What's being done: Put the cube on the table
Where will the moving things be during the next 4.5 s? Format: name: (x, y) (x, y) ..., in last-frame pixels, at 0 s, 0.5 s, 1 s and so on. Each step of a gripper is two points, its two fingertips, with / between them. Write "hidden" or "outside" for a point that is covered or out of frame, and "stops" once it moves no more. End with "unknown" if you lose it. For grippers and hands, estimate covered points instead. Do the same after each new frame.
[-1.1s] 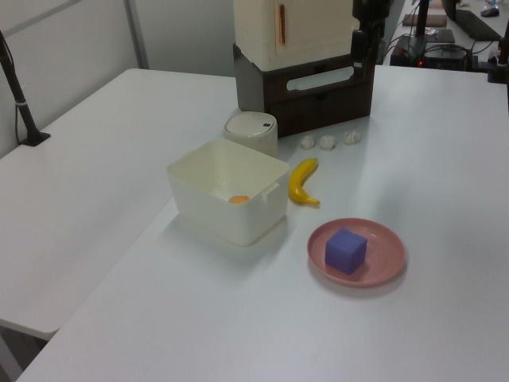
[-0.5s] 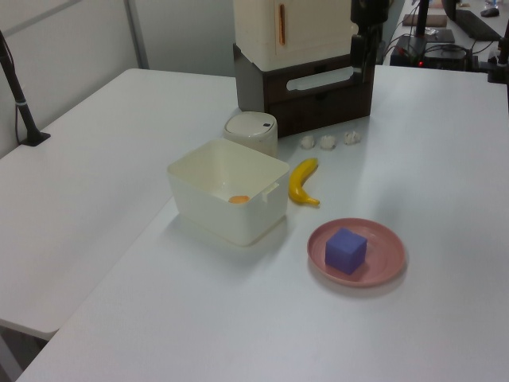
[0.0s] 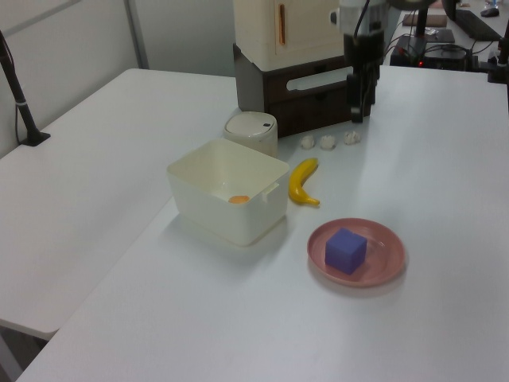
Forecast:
purple cube: (346, 251) (346, 251) (346, 251) (344, 252) (345, 253) (346, 253) (345, 253) (336, 214) (349, 163) (361, 153)
pink plate: (356, 251) (356, 251) (356, 251) (356, 251) (357, 251) (360, 246) (358, 245) (353, 238) stops
gripper: (370, 104)/(358, 120) (367, 165)/(353, 186) (361, 219)/(344, 244) (355, 234)/(338, 261) (356, 237)/(339, 265) (353, 242)/(336, 270) (350, 247)/(335, 274) (337, 220)/(326, 236) (356, 155)/(350, 167) (365, 151)/(359, 172)

